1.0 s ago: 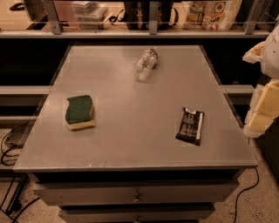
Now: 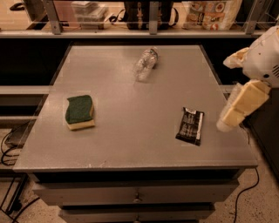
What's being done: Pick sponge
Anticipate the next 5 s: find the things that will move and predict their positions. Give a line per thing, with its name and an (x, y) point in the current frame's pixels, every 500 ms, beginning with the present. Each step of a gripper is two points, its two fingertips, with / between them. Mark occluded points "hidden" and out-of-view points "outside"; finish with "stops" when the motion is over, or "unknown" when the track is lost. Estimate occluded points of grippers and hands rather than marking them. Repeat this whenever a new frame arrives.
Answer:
robot gripper: (222, 127)/(225, 63) (191, 118)/(197, 54) (160, 109)/(169, 46) (152, 111)/(161, 50) (133, 114)/(141, 59) (115, 117)/(123, 67) (101, 123)/(108, 76) (88, 130)/(97, 83) (78, 134)/(88, 87) (72, 129)/(81, 94) (72, 125)/(81, 95)

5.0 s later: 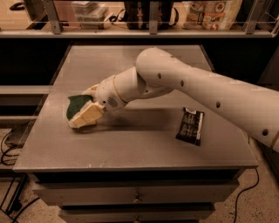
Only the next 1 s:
green and yellow sponge: (82, 111) (93, 88) (109, 58)
robot gripper: (72, 125)/(81, 95) (84, 100)/(93, 73) (99, 71)/(108, 42)

